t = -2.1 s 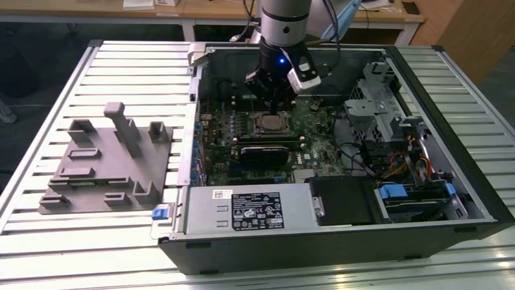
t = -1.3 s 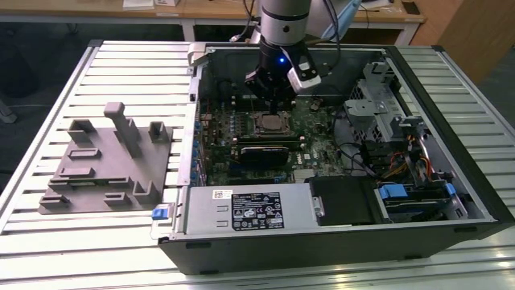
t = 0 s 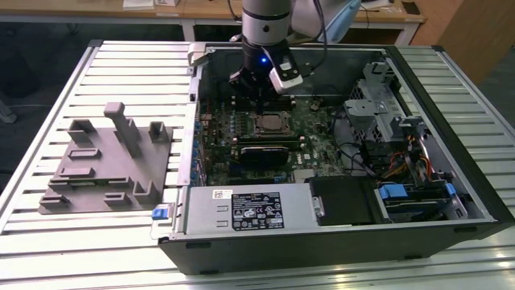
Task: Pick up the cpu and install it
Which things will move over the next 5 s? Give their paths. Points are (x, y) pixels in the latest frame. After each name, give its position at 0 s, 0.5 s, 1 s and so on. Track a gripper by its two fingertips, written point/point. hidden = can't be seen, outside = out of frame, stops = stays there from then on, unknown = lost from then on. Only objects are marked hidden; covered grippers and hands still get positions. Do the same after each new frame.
gripper: (259, 116)/(259, 116) (254, 116)/(254, 116) (252, 115)/(252, 115) (250, 114)/(249, 114) (247, 114)/(247, 114) (246, 113)/(245, 113) (245, 109)/(244, 109) (244, 104)/(244, 103) (244, 100)/(244, 100) stops

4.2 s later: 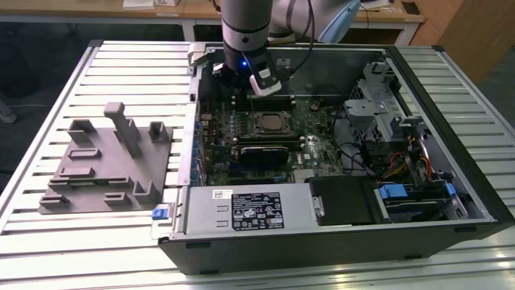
metal CPU socket lever: (252, 103) (252, 103) (252, 103) (252, 103) (257, 101) (264, 104) (268, 106) stops
gripper: (244, 99)/(244, 99) (244, 98)/(244, 98) (244, 98)/(244, 98) (249, 98)/(248, 98) (256, 98)/(256, 98) (267, 98)/(267, 98) (270, 98)/(270, 98) (270, 98)/(270, 98) (271, 99)/(271, 99) stops

